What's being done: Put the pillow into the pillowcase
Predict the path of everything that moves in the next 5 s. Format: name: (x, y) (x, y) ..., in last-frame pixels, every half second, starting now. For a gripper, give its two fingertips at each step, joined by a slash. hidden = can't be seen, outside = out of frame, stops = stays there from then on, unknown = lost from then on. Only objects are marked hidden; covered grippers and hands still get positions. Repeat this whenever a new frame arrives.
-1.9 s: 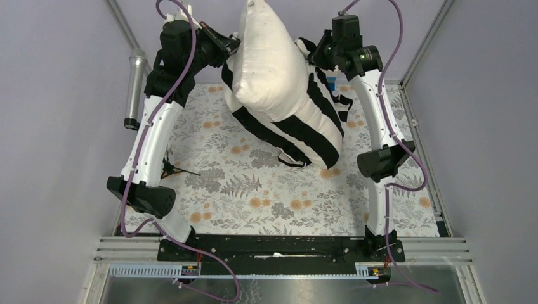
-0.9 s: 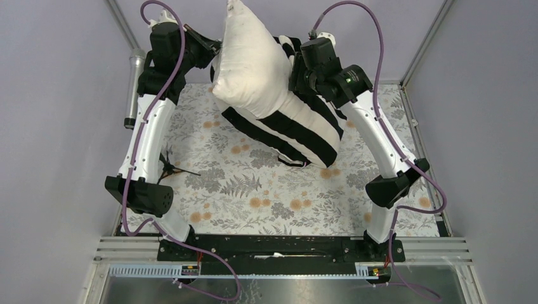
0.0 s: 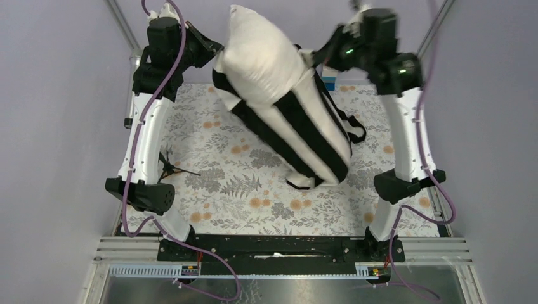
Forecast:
white pillow: (282, 91) (314, 70) (324, 81) (313, 132) (312, 143) (318, 143) (321, 143) (321, 143) (320, 142) (321, 146) (324, 154)
black-and-white striped pillowcase: (294, 119) (306, 111) (337, 110) (344, 132) (343, 139) (346, 137) (347, 137) (347, 137) (348, 138) (352, 143) (357, 149)
robot's left gripper: (220, 45)/(220, 45) (248, 30)/(249, 30) (265, 63)/(265, 63) (232, 159)/(246, 152) (240, 156)/(261, 153) (273, 166)/(273, 165) (275, 159)/(276, 158) (273, 158)/(274, 157) (270, 153)/(271, 152) (274, 155)/(275, 155) (273, 171)/(274, 170)
robot's right gripper: (312, 58)/(312, 58) (338, 40)/(338, 40) (361, 26)/(361, 26) (293, 137)/(293, 137) (293, 137)/(293, 137) (283, 157)/(283, 157) (301, 182)/(310, 182) (304, 174)/(319, 176) (308, 178)/(308, 178) (289, 195)/(289, 195) (276, 129)/(298, 126)

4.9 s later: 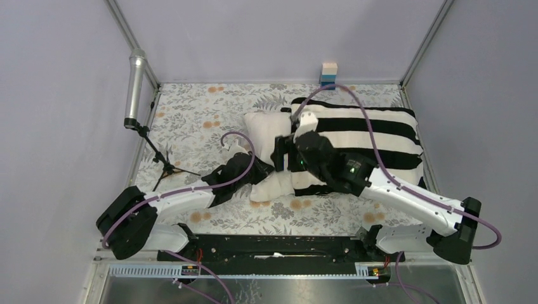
black-and-white striped pillowcase: (357, 149) (357, 152) (358, 152) (358, 152) (356, 149) (353, 144) (353, 142) (353, 141) (353, 141) (352, 140) (344, 147)
robot's left gripper: (273, 169)/(274, 168) (272, 174)/(273, 174) (262, 173)/(270, 170) (234, 152)/(251, 140) (274, 138)/(275, 138) (268, 138)/(268, 138) (265, 135)/(266, 134) (263, 136)/(263, 136) (247, 145)/(264, 135) (275, 170)/(276, 169) (273, 129)/(273, 129)
robot's right gripper: (272, 156)/(293, 150) (279, 116)/(298, 113) (297, 116)/(297, 116) (294, 115)/(294, 115) (278, 114)/(278, 114) (263, 119)/(263, 119) (275, 138)/(295, 132) (305, 143)/(314, 141) (304, 144)/(304, 144) (288, 141)/(288, 141) (276, 140)/(276, 140)

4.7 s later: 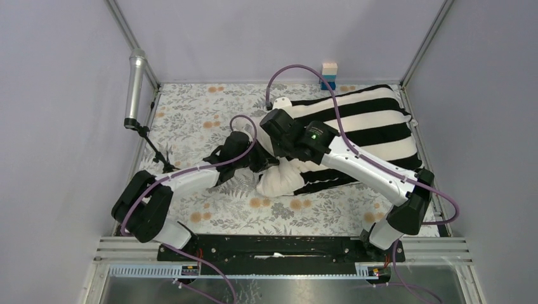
white pillow: (326, 144) (315, 143) (303, 163) (303, 156) (302, 152) (302, 151) (301, 150) (304, 149) stops
black-and-white striped pillowcase: (351, 139) (341, 151) (326, 172) (332, 157) (334, 151) (332, 150) (330, 149) (333, 148) stops
robot's left gripper: (279, 161)/(280, 161) (271, 119)/(271, 119) (255, 148)/(255, 148) (244, 160)/(245, 160) (246, 157)/(247, 157) (246, 157)/(246, 157) (248, 158)/(248, 158) (255, 158)/(256, 158) (250, 158)/(251, 157) stops
robot's right gripper: (279, 146)/(279, 146) (268, 118)/(268, 118) (242, 129)/(242, 129) (233, 128)/(238, 127) (309, 137)/(332, 138) (326, 148)/(339, 151) (312, 145)/(312, 145) (296, 137)/(313, 138) (329, 146)/(351, 149) (339, 138)/(339, 138) (342, 140)/(342, 140)

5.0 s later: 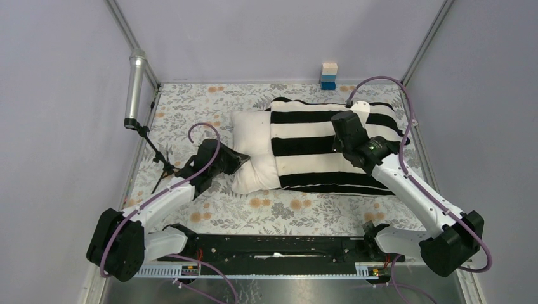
white pillow: (305, 149) (305, 149) (305, 149) (305, 145) (305, 142) (304, 136) (301, 131) (299, 125) (299, 124) (299, 124) (304, 127)
black-and-white striped pillowcase: (336, 147) (336, 147) (336, 148) (331, 144) (325, 140) (321, 131) (318, 121) (315, 111) (314, 111) (314, 111) (320, 118)
robot's left gripper: (246, 157)/(247, 157) (247, 157)/(247, 156) (248, 158)/(248, 157) (260, 159)/(260, 158) (263, 143)/(263, 143) (258, 157)/(259, 156) (263, 160)/(264, 159) (253, 151)/(254, 151) (253, 150)/(253, 149) stops
robot's right gripper: (342, 140)/(342, 140) (331, 137)/(351, 140) (342, 140)/(345, 140) (296, 134)/(296, 134) (300, 133)/(300, 133) (277, 124)/(277, 124) (291, 117)/(291, 117) (301, 139)/(324, 140) (298, 158)/(315, 158) (284, 153)/(302, 152) (282, 152)/(282, 152)

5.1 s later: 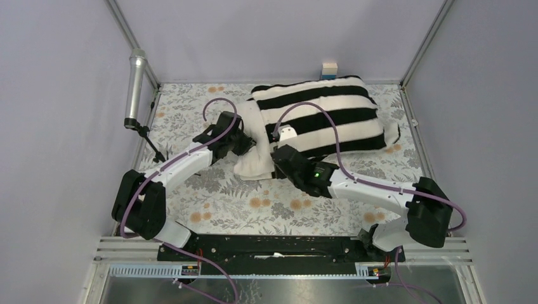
white pillow: (305, 128) (309, 130) (313, 132) (313, 126) (316, 119) (310, 106) (305, 83) (302, 82) stops
black-and-white striped pillowcase: (322, 120) (331, 124) (339, 127) (344, 127) (343, 124) (336, 124) (307, 110) (303, 109) stops
robot's left gripper: (255, 144)/(255, 144) (260, 150)/(260, 149) (254, 150)/(258, 146) (221, 139)/(231, 127) (257, 149)/(266, 135) (281, 130)/(282, 128) (265, 58)/(266, 58) (259, 60)/(259, 60) stops
robot's right gripper: (277, 162)/(277, 162) (270, 133)/(291, 129) (280, 131)/(285, 129) (298, 105)/(298, 105) (316, 88)/(316, 88) (318, 72)/(318, 72) (327, 56)/(339, 60) (330, 60)/(347, 66) (334, 62)/(352, 69) (338, 66)/(355, 73) (328, 71)/(344, 77)

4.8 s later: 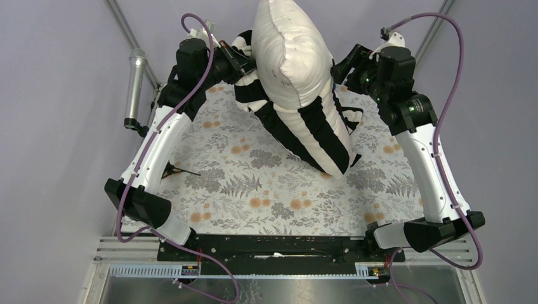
white pillow: (299, 82) (300, 81) (299, 81) (297, 82) (297, 83) (298, 77) (301, 74) (304, 63) (314, 54) (332, 54) (336, 52)
black-and-white striped pillowcase: (302, 110) (302, 110) (302, 110) (302, 111) (302, 111) (304, 109) (306, 107) (301, 100) (309, 101) (328, 109) (324, 101)
robot's left gripper: (258, 63)/(258, 63) (257, 62)/(258, 62) (258, 62)/(258, 62) (258, 62)/(258, 62) (257, 63)/(257, 63) (252, 61)/(252, 61) (253, 61)/(253, 60) (253, 60)/(253, 60) (254, 7)/(254, 6) outside (279, 18)/(280, 18)
robot's right gripper: (332, 69)/(348, 75) (342, 55)/(350, 57) (332, 64)/(345, 67) (325, 73)/(339, 76) (320, 87)/(337, 89) (333, 65)/(346, 66) (342, 61)/(346, 62) (339, 59)/(339, 59) (348, 29)/(348, 29) (362, 30)/(362, 30) (388, 25)/(388, 25)

